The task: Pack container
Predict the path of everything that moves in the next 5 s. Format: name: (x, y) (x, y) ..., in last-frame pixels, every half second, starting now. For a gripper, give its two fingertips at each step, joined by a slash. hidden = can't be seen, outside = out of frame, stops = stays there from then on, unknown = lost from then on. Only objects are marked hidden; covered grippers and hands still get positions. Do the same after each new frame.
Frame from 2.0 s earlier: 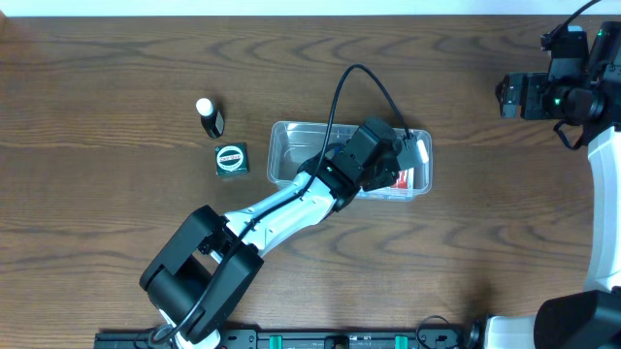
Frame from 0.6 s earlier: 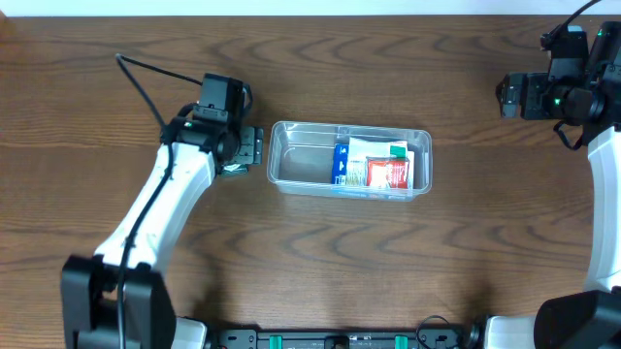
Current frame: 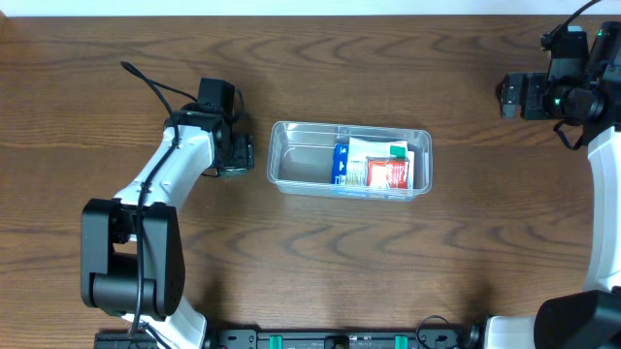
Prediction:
robot's left gripper: (207, 159)/(243, 157) (210, 162)/(247, 160) (213, 163)/(247, 162) (217, 166)/(243, 165) (221, 149)/(248, 148) (287, 154)/(313, 160) (318, 172)/(345, 179) (323, 170)/(349, 174) (331, 171)/(357, 176) (338, 172)/(364, 178) (338, 172)/(364, 178)

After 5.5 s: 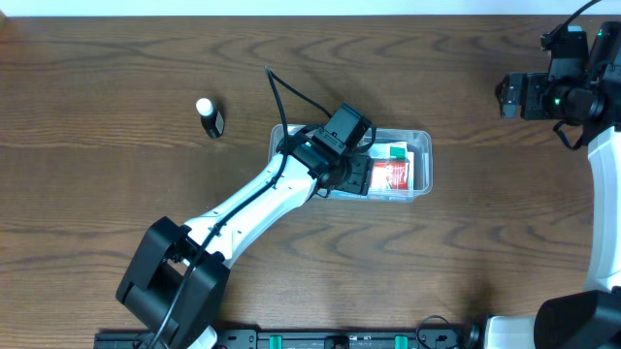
robot's left gripper: (336, 172)/(367, 179) (336, 171)/(367, 178) (339, 164)/(367, 171) (320, 150)/(341, 154) (313, 149)/(332, 154) (316, 150)/(335, 155) (321, 148)/(340, 153) (315, 140)/(339, 147) (204, 106)/(232, 105) (188, 97)/(217, 95) (190, 107)/(218, 105)

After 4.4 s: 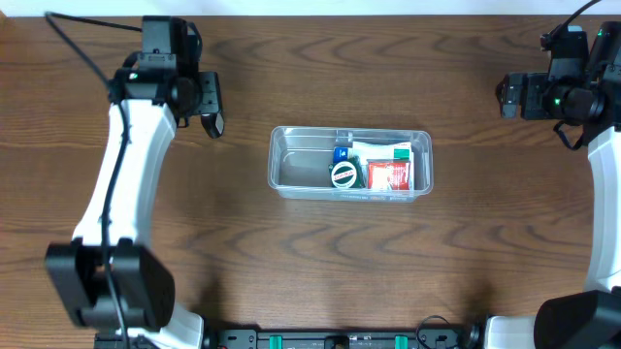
dark bottle with white cap: (211, 118) (211, 118) (215, 115) (223, 109) (262, 118) (288, 142) (297, 158) (302, 164) (308, 170) stops
robot's left gripper: (185, 96)/(214, 95) (192, 102)/(220, 101) (195, 109)/(210, 109) (203, 118)/(213, 117) (252, 101)/(263, 104) (284, 133)/(292, 139) (303, 144)/(309, 152) (309, 154)/(314, 162) (306, 152)/(315, 166) (303, 150)/(317, 172) (285, 123)/(316, 164)

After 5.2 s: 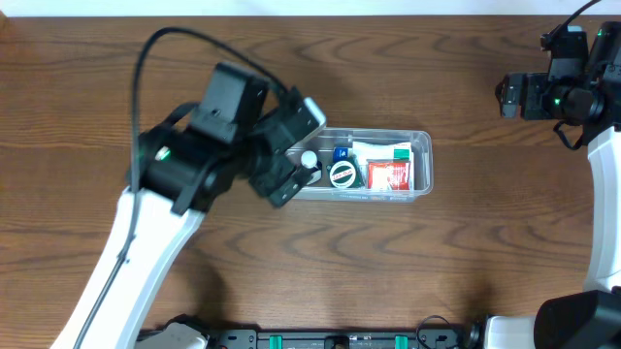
robot's left gripper: (269, 131)/(304, 178) (244, 204)/(277, 252) (244, 146)/(282, 185) (184, 185)/(235, 205) (182, 196)/(232, 210) (182, 192)/(233, 205) (169, 194)/(221, 202) (164, 196)/(217, 200) stops
robot's right gripper: (499, 89)/(554, 88) (499, 89)/(554, 88) (499, 89)/(554, 88) (499, 89)/(554, 88) (499, 89)/(554, 88) (499, 89)/(554, 88) (499, 89)/(554, 88) (499, 89)/(554, 88) (499, 89)/(554, 88) (496, 96)/(554, 92) (481, 127)/(547, 112)

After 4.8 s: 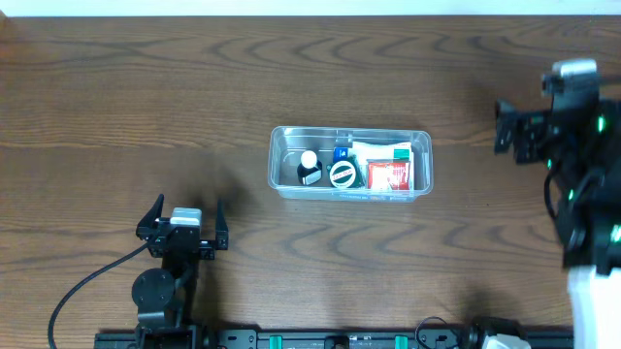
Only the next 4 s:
robot's right gripper: (498, 102)/(565, 94) (453, 170)/(510, 152) (448, 190)/(504, 178) (448, 199)/(502, 189) (461, 194)/(517, 191) (470, 192)/(526, 195) stops

